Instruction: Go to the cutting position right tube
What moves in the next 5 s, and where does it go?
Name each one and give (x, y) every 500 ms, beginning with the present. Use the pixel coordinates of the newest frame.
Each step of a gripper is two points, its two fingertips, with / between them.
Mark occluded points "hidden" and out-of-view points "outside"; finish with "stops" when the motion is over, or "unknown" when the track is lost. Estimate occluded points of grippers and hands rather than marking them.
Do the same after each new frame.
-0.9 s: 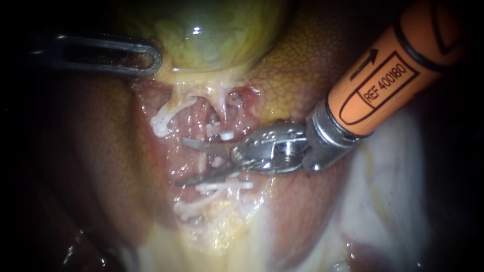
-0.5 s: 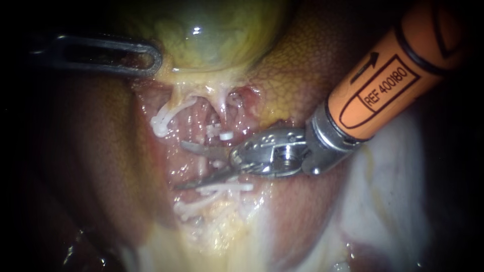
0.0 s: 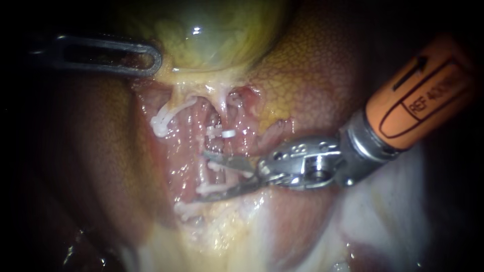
white surgical clip: (230, 167) (232, 165) (229, 163) (227, 161) (231, 162) (239, 162) (241, 162) (238, 164) (236, 166) stops
right gripper: (202, 153)/(194, 199) (237, 155)/(237, 201) (229, 144)/(229, 186) (222, 134)/(220, 171) (228, 138)/(226, 170) (237, 141)/(237, 168) (239, 142)/(238, 165) (236, 143)/(231, 164) (233, 144)/(224, 163) (205, 147)/(211, 175) (175, 149)/(198, 187)

